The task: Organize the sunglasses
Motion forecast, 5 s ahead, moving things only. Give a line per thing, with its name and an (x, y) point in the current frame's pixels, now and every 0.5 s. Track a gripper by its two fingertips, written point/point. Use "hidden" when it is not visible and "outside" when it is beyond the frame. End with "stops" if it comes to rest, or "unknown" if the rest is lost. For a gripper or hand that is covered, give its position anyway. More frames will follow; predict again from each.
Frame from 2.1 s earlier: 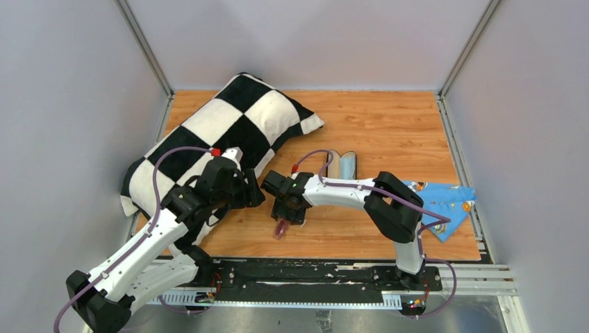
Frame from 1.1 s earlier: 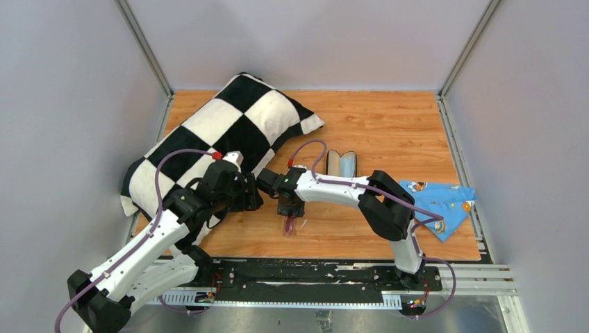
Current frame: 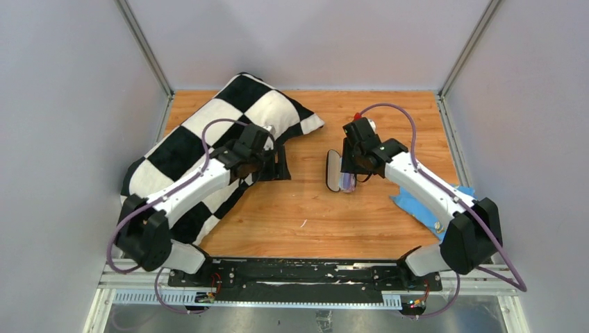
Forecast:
robot's left gripper: (273, 179)/(290, 177) (301, 172)/(316, 171) (309, 169)/(323, 168) (309, 172)/(322, 171) (310, 175)/(323, 174) (313, 177)/(326, 176) (314, 177)/(327, 176) (317, 177)/(330, 176) stops

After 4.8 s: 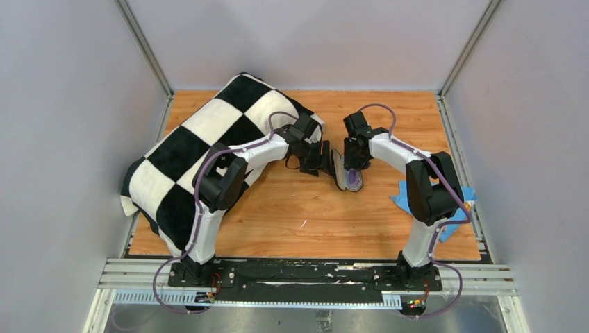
robot's left gripper: (319, 175)/(332, 174) (319, 176)/(332, 175) (319, 176)/(332, 175) (321, 176)/(334, 175) (321, 176)/(334, 175) (326, 172)/(339, 172) (325, 173)/(338, 172) (313, 172)/(326, 171) (313, 176)/(326, 175) (318, 172)/(331, 172) (329, 169)/(342, 168)
robot's right gripper: (348, 169)/(356, 169) (346, 169)/(353, 169) (343, 170)/(354, 169) (346, 164)/(359, 164) (367, 163)/(374, 164) (360, 171)/(364, 173) (362, 170)/(369, 173) (358, 159)/(364, 161) (355, 163)/(360, 165) (357, 166)/(359, 167) (356, 170)/(357, 171)

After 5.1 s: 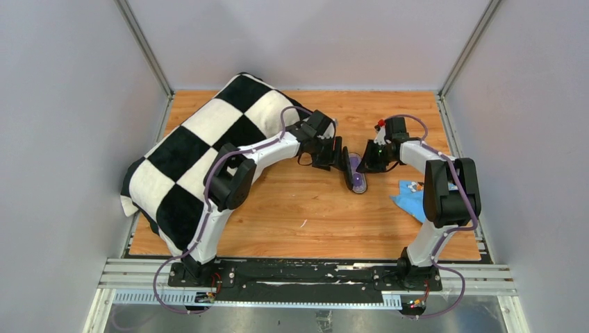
robot's left gripper: (331, 170)/(343, 169) (331, 171)/(343, 171) (331, 171)/(344, 170) (331, 170)/(344, 170) (335, 170)/(348, 170) (340, 177)/(352, 178) (331, 176)/(344, 176) (328, 169)/(341, 169) (338, 158)/(349, 157) (346, 157)/(352, 156) (347, 160)/(352, 160)
robot's right gripper: (356, 171)/(357, 171) (362, 166)/(364, 166) (364, 169)/(369, 170) (365, 173)/(368, 174) stops

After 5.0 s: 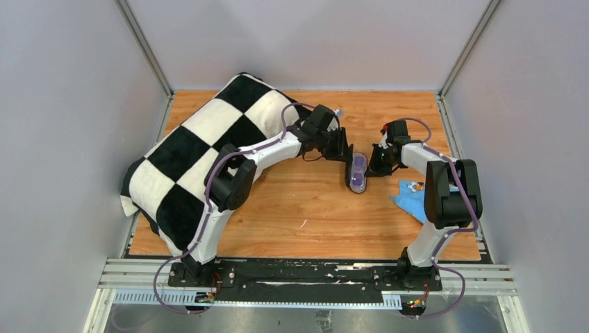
pink and purple sunglasses: (358, 172) (358, 172) (358, 172) (362, 174) (366, 176) stops
black glasses case: (356, 170) (357, 170) (358, 170) (361, 172) (364, 173) (365, 173) stops
robot's left gripper: (347, 160)/(352, 160) (354, 160)/(355, 159) (356, 162)/(358, 162) (355, 165)/(358, 164) (351, 169)/(354, 169) stops
robot's right gripper: (365, 175)/(365, 175) (365, 175)/(365, 175) (365, 175)/(365, 175) (363, 173)/(366, 174) (365, 172)/(368, 173) (365, 173)/(368, 173) (368, 173)/(371, 174) (376, 174)/(380, 175) (382, 175)/(386, 177) (380, 177)/(383, 178) (379, 169)/(384, 172)

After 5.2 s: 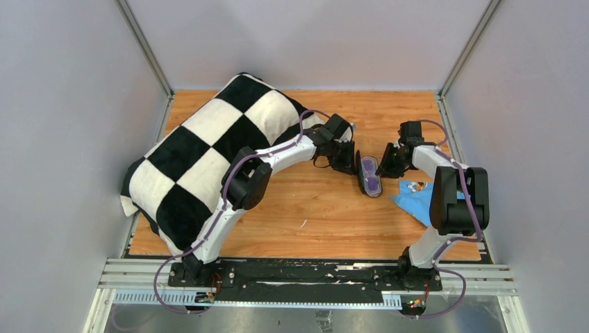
pink and purple sunglasses: (371, 176) (371, 174) (367, 175) (356, 177) (351, 176) (352, 176) (352, 176) (352, 176) hidden hidden hidden
black glasses case: (369, 175) (369, 172) (364, 172) (354, 174) (349, 173) (350, 173) (350, 173) (349, 173) (347, 174) (353, 181) (353, 183)
robot's left gripper: (352, 173)/(356, 174) (353, 172)/(356, 172) (348, 169)/(351, 169) (333, 165)/(337, 165) (331, 163)/(335, 163) (340, 166)/(344, 166) (347, 168)/(351, 169) (348, 169)/(351, 169) (351, 171)/(354, 171) (353, 173)/(357, 173) (350, 176)/(354, 176)
robot's right gripper: (376, 173)/(381, 175) (378, 176)/(378, 176) (377, 177)/(377, 177) (364, 178)/(364, 178) (358, 177)/(359, 177) (358, 177)/(358, 177) (357, 177)/(357, 177) (357, 177)/(357, 177) (354, 176)/(356, 176) (358, 179)/(369, 182) (360, 181)/(372, 184)

